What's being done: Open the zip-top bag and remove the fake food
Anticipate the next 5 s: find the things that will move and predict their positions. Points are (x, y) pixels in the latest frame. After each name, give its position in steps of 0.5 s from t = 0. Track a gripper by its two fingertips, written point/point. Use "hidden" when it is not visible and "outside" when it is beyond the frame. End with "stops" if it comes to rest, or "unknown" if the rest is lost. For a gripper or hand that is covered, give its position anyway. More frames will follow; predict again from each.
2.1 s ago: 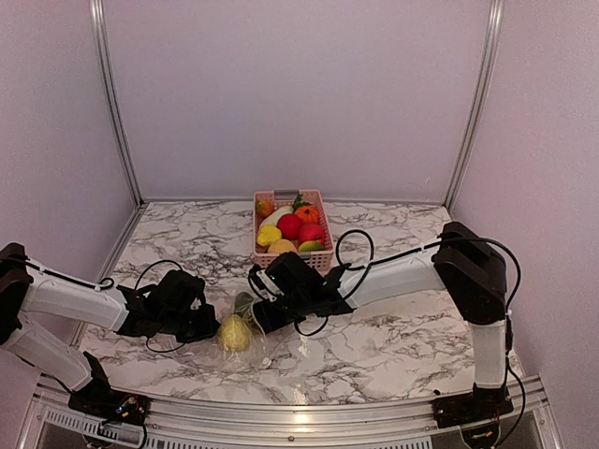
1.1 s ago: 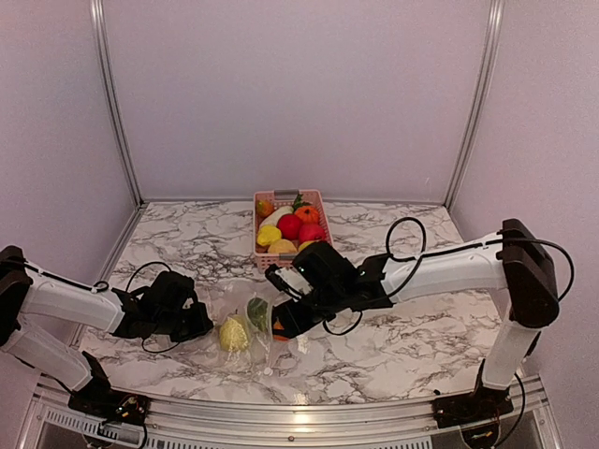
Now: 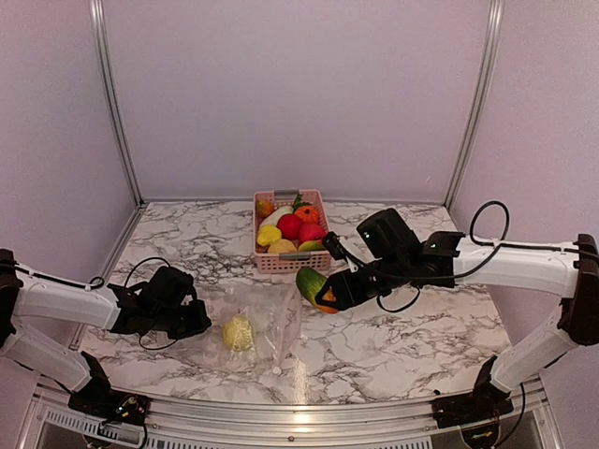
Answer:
green and orange mango: (317, 291) (310, 248) (300, 228) (294, 228) stops
yellow pear: (238, 333) (238, 333) (238, 333) (238, 333) (238, 333) (238, 333) (238, 333) (241, 332) (245, 331) (250, 329) (255, 326)
robot's left gripper: (210, 322)/(210, 322) (213, 305)/(213, 305) (211, 301)/(211, 301) (211, 302)/(211, 302) (211, 302)/(211, 302) (219, 309)/(219, 309) (220, 321)/(220, 321) (223, 330)/(223, 330) (228, 332)/(228, 332) (237, 330)/(237, 330) (240, 326)/(240, 326)
robot's right gripper: (317, 299)/(331, 294) (307, 248)/(321, 247) (293, 227)/(308, 227) (287, 226)/(309, 225) (299, 222)/(318, 221) (297, 267)/(310, 263) (297, 309)/(308, 305) (284, 324)/(294, 320) (265, 326)/(275, 322) (257, 331)/(271, 324) (254, 332)/(272, 324)

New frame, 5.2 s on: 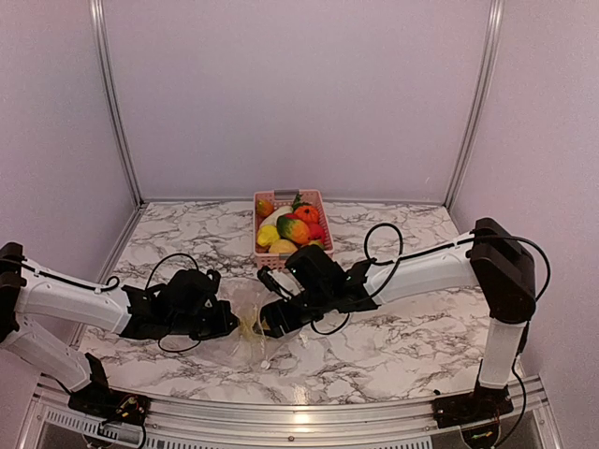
yellow pear: (256, 326) (261, 327) (265, 328) (268, 330) (273, 331) (280, 328) (300, 312) (311, 280) (316, 244) (309, 206) (304, 200)
robot's left gripper: (240, 322)/(240, 322) (241, 320)/(241, 320) (243, 321)/(243, 321) (248, 323)/(248, 323) (237, 329)/(237, 329) (233, 330)/(233, 330) (232, 329)/(232, 329) (233, 323)/(233, 323) (234, 303)/(234, 303) (225, 267)/(225, 267) (208, 257)/(209, 257)
robot's right gripper: (253, 330)/(272, 322) (251, 327)/(269, 320) (248, 326)/(269, 319) (249, 329)/(267, 321) (255, 331)/(273, 322) (261, 325)/(279, 317) (286, 310)/(303, 303) (300, 290)/(318, 285) (304, 234)/(320, 234) (302, 184)/(318, 187) (296, 193)/(311, 196)

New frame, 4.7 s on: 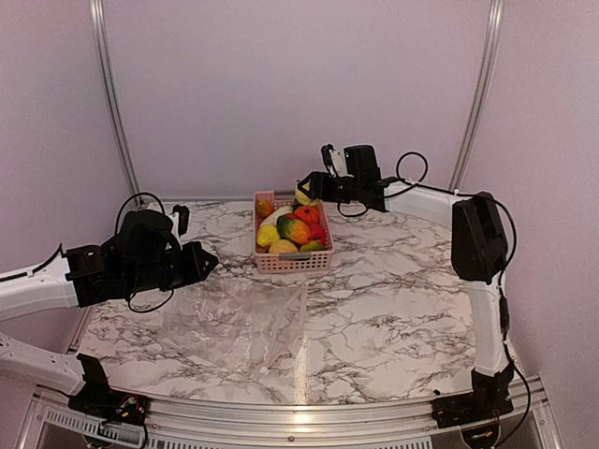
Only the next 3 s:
yellow pear: (307, 192) (303, 203) (306, 208) (313, 212) stops
robot's left gripper: (216, 260)/(216, 260) (205, 257)/(207, 257) (200, 255)/(206, 252) (193, 254)/(210, 248) (187, 243)/(217, 231) (178, 228)/(209, 216) (184, 221)/(215, 211)
robot's right gripper: (300, 185)/(315, 188) (296, 196)/(311, 199) (292, 197)/(314, 201) (297, 188)/(321, 191) (314, 158)/(343, 160) (333, 179)/(365, 181) (372, 191)/(403, 196)

